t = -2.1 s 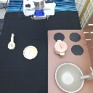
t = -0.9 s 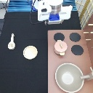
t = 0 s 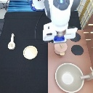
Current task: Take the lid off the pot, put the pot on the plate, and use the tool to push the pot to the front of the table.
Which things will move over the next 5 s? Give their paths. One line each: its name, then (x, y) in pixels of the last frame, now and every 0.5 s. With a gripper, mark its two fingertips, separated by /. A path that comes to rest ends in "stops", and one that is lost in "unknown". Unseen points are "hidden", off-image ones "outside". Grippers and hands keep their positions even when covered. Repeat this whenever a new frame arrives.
pink pot lid: (61, 46) (61, 46) (61, 46) (61, 46) (61, 43) (61, 40) (61, 37) (58, 36) (56, 36) (59, 32) (60, 32)
gripper: (53, 42)/(64, 41) (55, 47)/(65, 46) (54, 45)/(64, 44) (56, 45)/(63, 45) (60, 45)/(61, 45) (62, 42)/(63, 42) (60, 35)/(61, 35) (57, 34)/(58, 34) (55, 34)/(56, 34) (58, 31)/(59, 31) (59, 31)/(60, 31)

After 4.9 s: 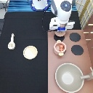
gripper: (60, 31)/(61, 31) (59, 31)/(61, 31) (58, 29)/(67, 29) (58, 31)/(68, 30) (56, 35)/(67, 35) (50, 42)/(61, 42) (46, 49)/(56, 50) (47, 49)/(57, 50) (51, 48)/(54, 48) (56, 45)/(56, 45) (56, 43)/(57, 43)

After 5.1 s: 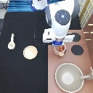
pink pot with food: (60, 49) (60, 49) (60, 49) (60, 49) (60, 49) (59, 49) (58, 48) (56, 47) (45, 47) (35, 48) (27, 49)
gripper: (55, 43)/(58, 43) (50, 45)/(60, 45) (49, 47)/(59, 48) (49, 48)/(59, 48) (52, 48)/(56, 48) (53, 48)/(55, 48) (53, 48)/(55, 48) (49, 46)/(51, 46) (39, 46)/(40, 46) (27, 47)/(29, 47) (19, 48)/(21, 48)

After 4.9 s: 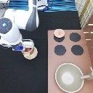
pink pot with food: (27, 49) (26, 51) (28, 51) (29, 51) stops
gripper: (20, 48)/(22, 48) (18, 51)/(20, 51) (22, 49)/(24, 49) (23, 50)/(24, 50) (23, 50)/(25, 50) (19, 50)/(27, 50) (12, 45)/(23, 46) (8, 41)/(19, 41) (3, 37)/(13, 37) (0, 35)/(10, 36) (5, 38)/(14, 38)

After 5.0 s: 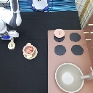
pink pot with food: (29, 51) (29, 51) (29, 51) (29, 51) (29, 51) (29, 51) (29, 51) (29, 51) (29, 51) (29, 55) (29, 61)
round cream plate: (30, 52) (30, 52) (30, 52) (30, 52) (30, 52) (30, 52) (30, 52) (30, 52) (30, 52) (30, 57) (31, 62)
cream slotted spatula: (12, 42) (12, 42) (12, 42) (11, 42) (12, 38) (17, 32) (27, 31) (31, 30) (31, 35) (30, 42) (30, 47)
gripper: (5, 38)/(14, 38) (8, 38)/(16, 38) (10, 38)/(14, 38) (11, 38)/(13, 38) (12, 33)/(14, 33) (17, 28)/(19, 27) (27, 27)/(29, 27) (30, 26)/(32, 26) (31, 32)/(33, 32) (30, 39)/(32, 39) (29, 43)/(31, 43)

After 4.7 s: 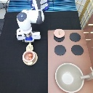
pink pot with food: (29, 57) (29, 63) (30, 69) (31, 74) (30, 79) (29, 83) (29, 84) stops
round cream plate: (30, 58) (31, 64) (31, 69) (32, 74) (32, 79) (31, 83) (31, 84) stops
cream slotted spatula: (30, 44) (30, 49) (30, 54) (33, 59) (33, 63) (32, 67) (32, 63) (32, 56) (32, 54) (32, 53) (32, 52)
gripper: (29, 41)/(31, 41) (29, 45)/(31, 45) (30, 49)/(32, 49) (32, 52)/(35, 52) (32, 56)/(34, 56) (31, 60)/(33, 60) (30, 57)/(32, 57) (30, 51)/(32, 51) (31, 47)/(33, 47) (31, 46)/(33, 45) (26, 44)/(34, 44)

